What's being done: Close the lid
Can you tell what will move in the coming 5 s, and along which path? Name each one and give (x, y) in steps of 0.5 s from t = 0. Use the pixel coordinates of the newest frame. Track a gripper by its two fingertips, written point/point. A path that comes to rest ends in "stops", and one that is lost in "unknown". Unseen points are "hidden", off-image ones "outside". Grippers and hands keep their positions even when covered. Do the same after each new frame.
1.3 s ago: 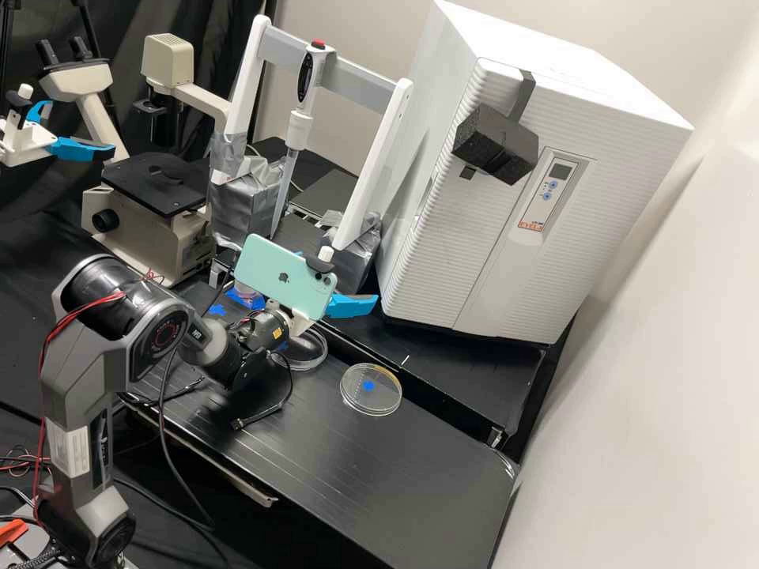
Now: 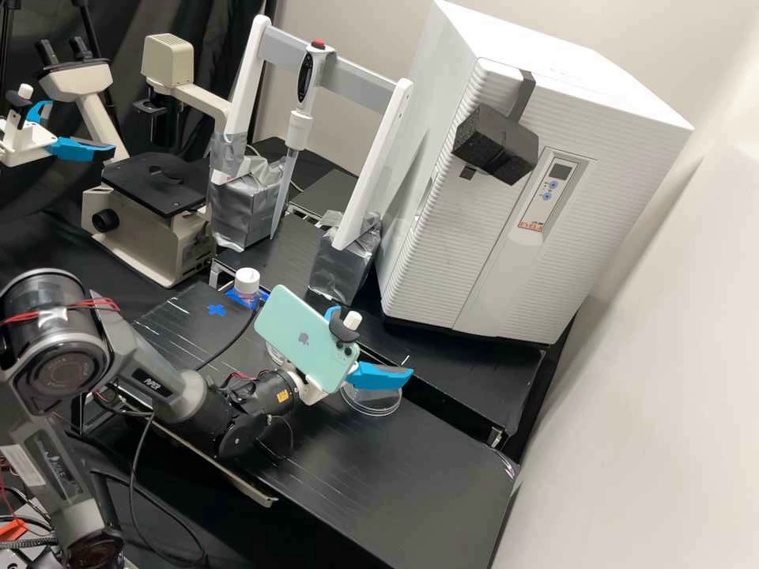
clear petri dish lid with blue mark: (371, 389) (371, 389) (371, 389) (371, 389) (371, 389) (371, 389) (371, 389) (371, 389) (373, 389) (374, 387) (361, 361)
robot's right gripper: (413, 385)/(349, 321) (414, 409)/(352, 340) (413, 424)/(351, 353) (407, 428)/(345, 356) (410, 440)/(350, 364) (408, 436)/(346, 366) (406, 419)/(364, 373) (406, 418)/(365, 373) (406, 418)/(365, 372) (406, 418)/(365, 372) (401, 389)/(357, 340)

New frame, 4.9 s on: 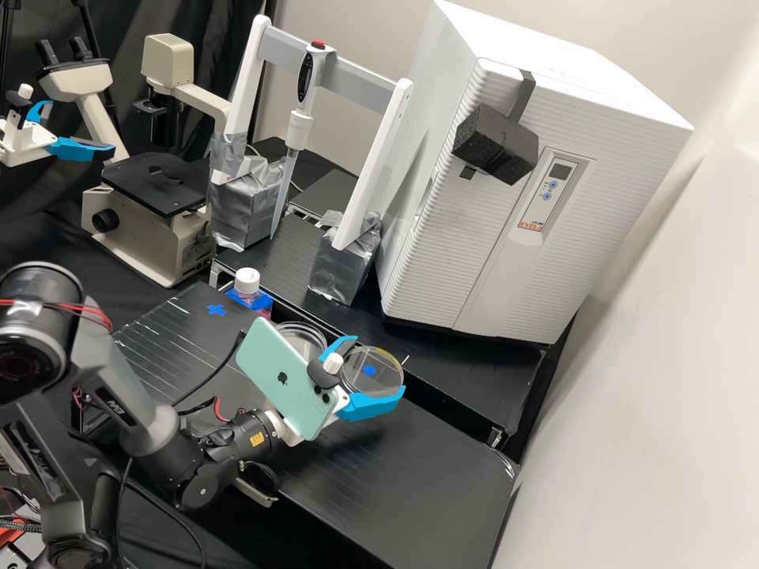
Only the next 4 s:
clear petri dish lid with blue mark: (371, 373) (318, 313) (293, 322) (292, 326) (294, 332) (296, 338) (298, 343) stops
robot's right gripper: (404, 402)/(361, 353) (356, 335)/(304, 297) (331, 336)/(278, 304) (331, 340)/(276, 311) (330, 348)/(276, 320) (329, 358)/(275, 329) (347, 373)/(268, 326) (347, 364)/(268, 320) (345, 330)/(267, 276)

